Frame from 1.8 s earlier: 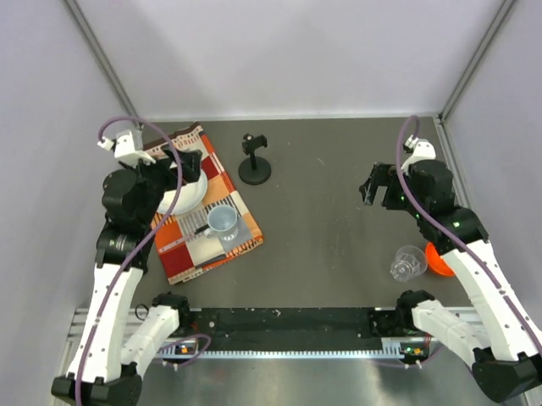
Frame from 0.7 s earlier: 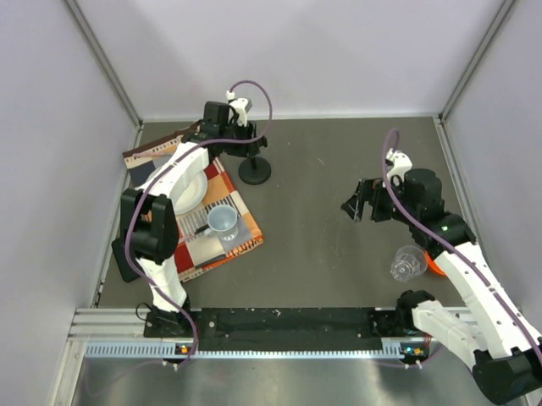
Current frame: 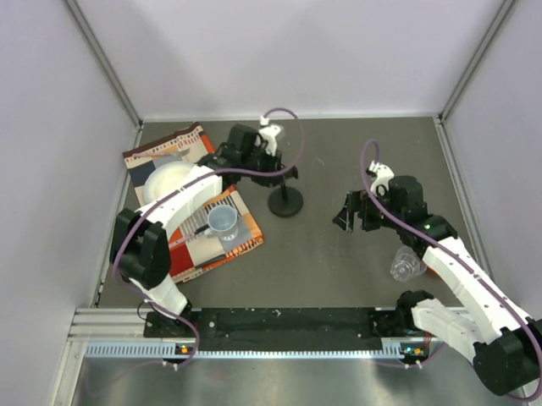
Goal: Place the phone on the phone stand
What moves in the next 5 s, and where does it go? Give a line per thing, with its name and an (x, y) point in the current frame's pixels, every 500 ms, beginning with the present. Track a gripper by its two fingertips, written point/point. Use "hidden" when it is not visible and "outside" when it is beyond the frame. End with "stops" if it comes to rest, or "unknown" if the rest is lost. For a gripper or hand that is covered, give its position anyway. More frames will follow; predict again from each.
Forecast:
black phone stand: (285, 191) (294, 201) (303, 211) (304, 211) (308, 212) (312, 217) stops
robot's left gripper: (279, 179)/(284, 181) (302, 200)/(306, 204) (303, 201)/(307, 204) (302, 201)/(307, 205) (305, 201)/(309, 205) (312, 202)/(319, 210) (302, 194)/(314, 205) (307, 205)/(314, 212) (313, 203)/(316, 207) (295, 197)/(313, 211) (215, 183)/(245, 184)
robot's right gripper: (333, 219)/(356, 214) (324, 221)/(333, 217) (317, 204)/(326, 199) (315, 199)/(320, 196) (320, 196)/(320, 196) (331, 205)/(331, 205) (327, 213)/(336, 210) (327, 211)/(333, 209) (338, 208)/(339, 208) (319, 217)/(337, 208) (331, 222)/(351, 213)

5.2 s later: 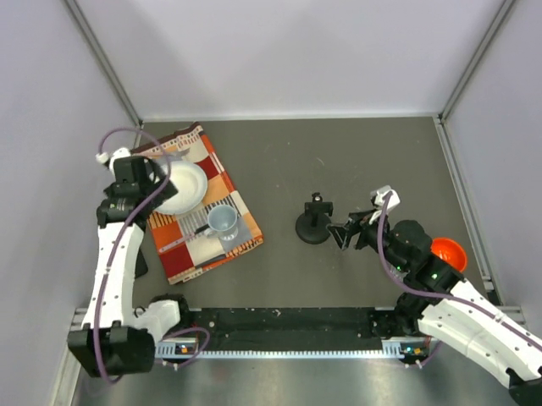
black phone: (130, 256) (130, 256) (130, 256) (130, 256) (130, 256) (130, 256) (130, 256) (126, 253) (117, 243) (111, 233) (116, 216)
robot's left gripper: (141, 207)/(168, 190) (123, 241)/(146, 221) (109, 245)/(135, 231) (116, 255)/(142, 242) (110, 258)/(137, 245) (114, 260)/(140, 246) (118, 258)/(138, 247) (113, 259)/(135, 248) (105, 265)/(126, 253) (98, 257)/(118, 242) (99, 245)/(119, 230)
robot's right gripper: (328, 224)/(348, 214) (317, 235)/(333, 220) (317, 240)/(330, 221) stops

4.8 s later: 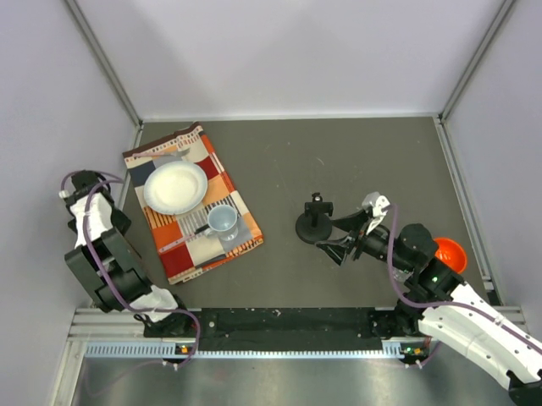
black phone: (111, 223) (128, 199) (167, 174) (228, 174) (234, 185) (241, 192) (309, 190) (322, 203) (332, 214) (334, 214) (335, 210)
robot's left gripper: (101, 251)/(120, 236) (90, 217)/(111, 200) (151, 166)/(174, 155) (217, 167)/(238, 163) (224, 180)/(243, 177) (231, 185)/(249, 184) (256, 195)/(259, 219) (308, 232)/(300, 252) (303, 218)/(300, 243) (319, 228)/(316, 241) (323, 235)/(322, 239)
robot's right gripper: (316, 241)/(330, 222) (314, 241)/(328, 223) (313, 235)/(328, 217) (277, 207)/(293, 187) (238, 209)/(254, 198) (245, 202)/(245, 202) (309, 203)/(309, 202) (320, 224)/(320, 223) stops

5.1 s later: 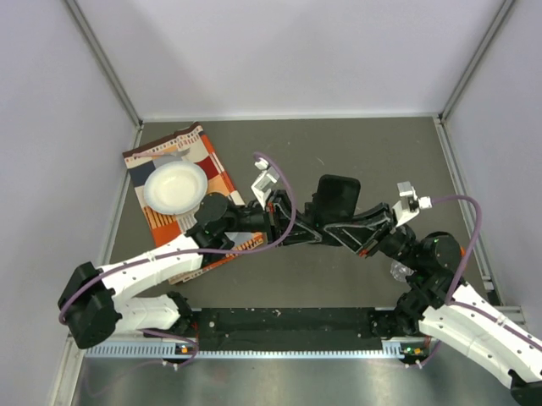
black phone stand: (314, 219) (314, 219) (314, 219) (314, 219) (314, 219) (314, 219) (315, 219) (315, 222) (316, 232) stops
black phone: (335, 210) (323, 224) (316, 237) (313, 247) (314, 254) (351, 242) (392, 231) (369, 242) (338, 260) (341, 264) (346, 258)
robot's left gripper: (323, 235)/(323, 236) (308, 243)/(308, 244) (294, 258)/(294, 259) (291, 262)/(291, 263) (291, 268)/(291, 269) (284, 226)/(293, 242) (294, 211)/(307, 220) (315, 207)/(317, 208) (312, 218)/(314, 222) (298, 206)/(310, 225) (292, 217)/(304, 226)
robot's right gripper: (324, 223)/(324, 222) (328, 225)/(340, 204) (319, 234)/(327, 211) (317, 245)/(318, 236) (313, 247)/(313, 246) (347, 240)/(347, 238) (405, 226)/(406, 225) (375, 236)/(377, 235) (340, 252)/(341, 251) (345, 258)/(346, 256) (351, 253)/(352, 251)

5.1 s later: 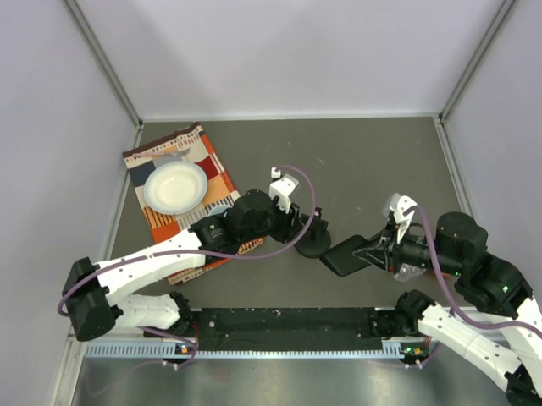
black phone stand: (313, 233) (313, 232) (309, 218) (300, 195) (299, 195) (302, 199) (303, 201) (303, 203) (303, 204) stops
black phone: (348, 255) (347, 241) (326, 220) (298, 202) (287, 189) (301, 198) (293, 191) stops
robot's left gripper: (294, 219)/(303, 226) (301, 219)/(303, 221) (296, 193)/(296, 193) (288, 170)/(288, 170) (289, 172)/(289, 172) (291, 175)/(291, 175) (292, 178)/(292, 178) (292, 181)/(292, 181) stops
robot's right gripper: (353, 248)/(354, 246) (351, 235)/(352, 234) (331, 212)/(332, 211) (295, 198)/(295, 196) (284, 182)/(284, 181) (306, 194)/(306, 192) (293, 190)/(292, 188) (287, 190)/(286, 188) (286, 191)/(286, 189) (285, 191)/(284, 189) (291, 193)/(291, 191)

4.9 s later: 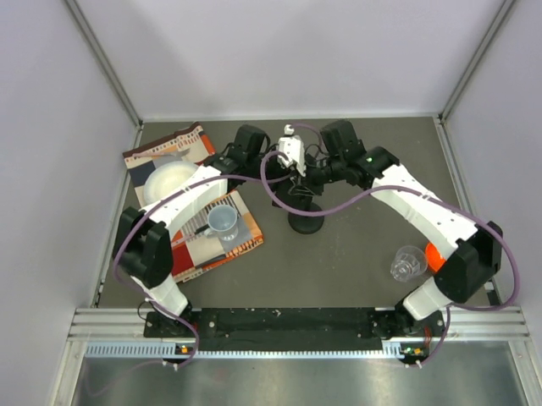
black phone stand: (305, 206) (306, 209) (306, 211) (303, 209) (301, 209) (300, 207) (299, 210) (309, 225) stops
black phone: (291, 193) (296, 198) (297, 199) (295, 199) (293, 200) (293, 200) (292, 201) (290, 216) (288, 223) (286, 223) (289, 218)
robot's left gripper: (293, 184)/(293, 184) (291, 187)/(291, 187) (289, 189)/(289, 189) (287, 187)/(287, 187) (285, 189)/(285, 189) (285, 187)/(285, 187) (285, 191)/(285, 191) (300, 202)/(300, 202) stops
robot's right gripper: (289, 192)/(289, 190) (300, 197)/(301, 196) (303, 199)/(304, 198) (303, 199)/(304, 198) (297, 201)/(298, 199) (304, 206)/(305, 204) (300, 206)/(301, 204) (293, 218)/(293, 216) (293, 232)/(292, 230) (289, 220)/(289, 218) (295, 216)/(294, 214)

